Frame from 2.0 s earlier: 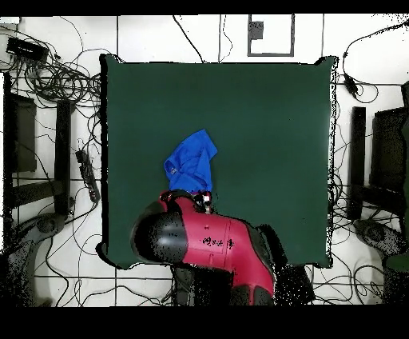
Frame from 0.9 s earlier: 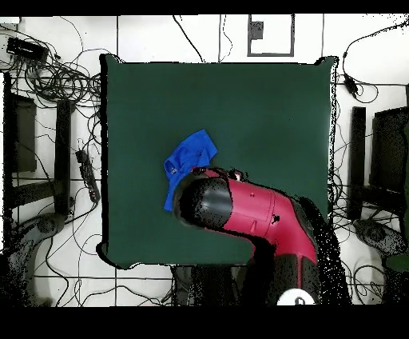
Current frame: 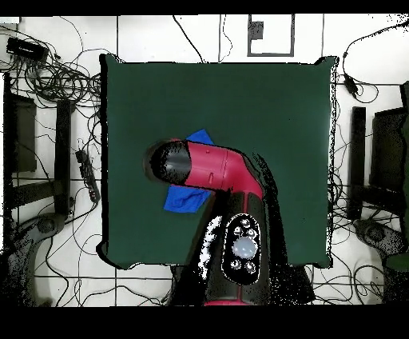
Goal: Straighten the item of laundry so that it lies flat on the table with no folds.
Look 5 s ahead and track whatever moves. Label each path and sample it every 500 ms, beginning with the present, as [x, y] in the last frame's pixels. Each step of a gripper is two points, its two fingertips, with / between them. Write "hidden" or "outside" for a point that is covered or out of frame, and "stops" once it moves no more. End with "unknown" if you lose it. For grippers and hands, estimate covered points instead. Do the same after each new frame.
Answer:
blue cloth garment: [189, 171] [189, 171] [189, 171] [189, 171] [189, 171] [189, 171] [189, 171] [187, 173] [178, 177] stops
gripper: [185, 148]/[199, 149] [185, 130]/[198, 130] [184, 134]/[197, 134] [187, 162]/[199, 163] [188, 171]/[201, 173] [190, 162]/[202, 166] [186, 171]/[198, 175] [175, 176]/[185, 182] [159, 175]/[169, 181] [162, 174]/[168, 178] [165, 176]/[165, 176]

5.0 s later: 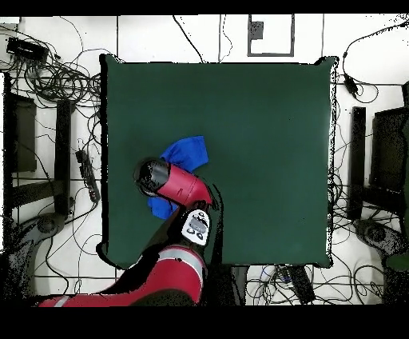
blue cloth garment: [176, 177] [163, 177] [141, 177] [134, 181] [140, 185] [139, 207] [142, 217] [148, 196] [148, 182] [170, 187] [243, 188]
gripper: [165, 176]/[165, 176] [153, 178]/[153, 179] [118, 183]/[118, 183] [114, 177]/[115, 177] [140, 173]/[140, 173] [118, 219]/[118, 220] [123, 240]/[124, 240] [140, 200]/[141, 200] [135, 196]/[135, 196] [149, 201]/[149, 201] [224, 186]/[224, 187]

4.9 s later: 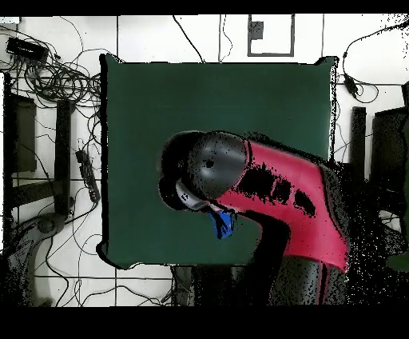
blue cloth garment: [229, 191] [302, 175] [344, 158] [358, 101] [363, 72] [327, 106] [300, 129] [300, 161] [293, 188] [283, 205] [273, 208]
gripper: [203, 191]/[204, 191] [279, 172]/[279, 172] [337, 152]/[337, 153] [358, 109]/[359, 109] [378, 88]/[379, 88] [326, 118]/[327, 118] [302, 151]/[303, 151] [301, 180]/[302, 181] [292, 208]/[292, 208] [281, 222]/[281, 223] [265, 226]/[265, 226]

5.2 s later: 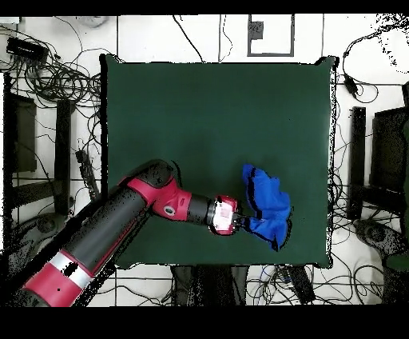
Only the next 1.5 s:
blue cloth garment: [268, 207] [251, 205] [225, 205] [198, 203]
gripper: [258, 223]/[258, 223] [239, 219]/[239, 219] [213, 217]/[213, 217] [180, 209]/[180, 209]

